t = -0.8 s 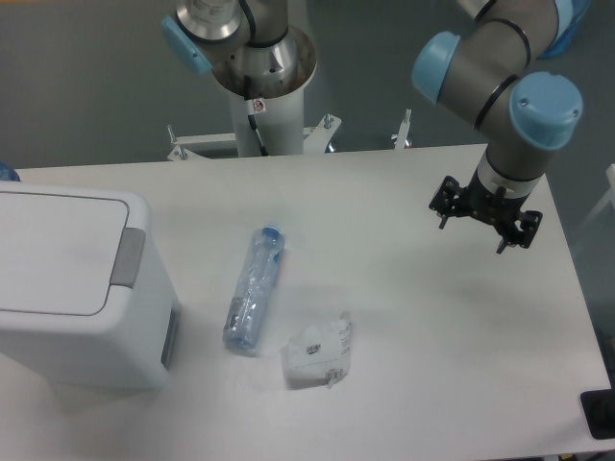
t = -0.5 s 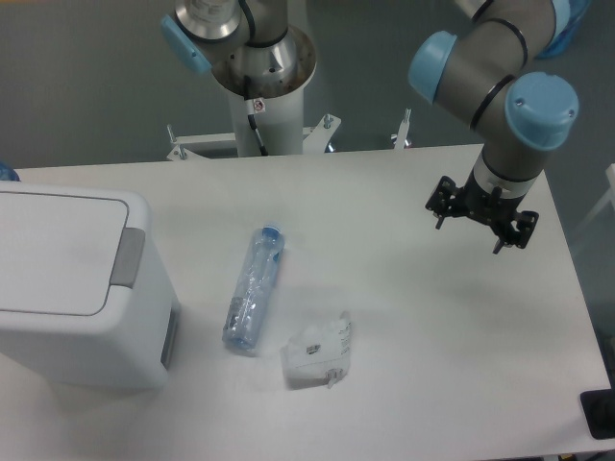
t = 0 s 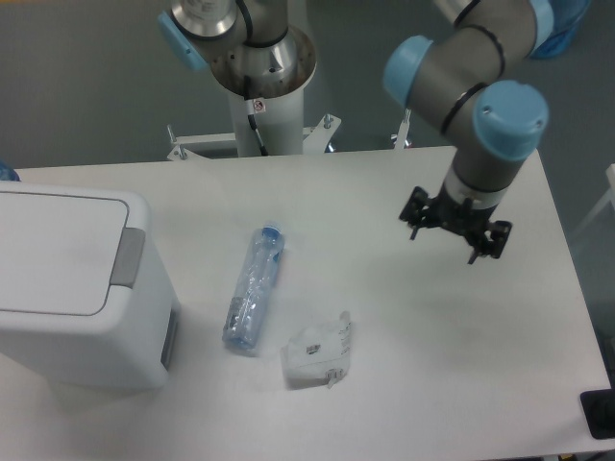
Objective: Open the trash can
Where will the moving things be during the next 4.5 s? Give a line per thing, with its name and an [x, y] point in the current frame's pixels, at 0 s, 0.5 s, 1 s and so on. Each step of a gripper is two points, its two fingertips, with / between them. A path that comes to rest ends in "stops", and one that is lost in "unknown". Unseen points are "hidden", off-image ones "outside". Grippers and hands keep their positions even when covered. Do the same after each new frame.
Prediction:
gripper: [472, 256]/[419, 234] [409, 276]/[352, 259] [337, 305]/[270, 292] [256, 276]/[183, 258] [212, 275]/[140, 255] [213, 279]/[143, 259] [210, 279]/[140, 260] [223, 278]/[152, 258] [398, 249]/[334, 243] [490, 256]/[431, 241]

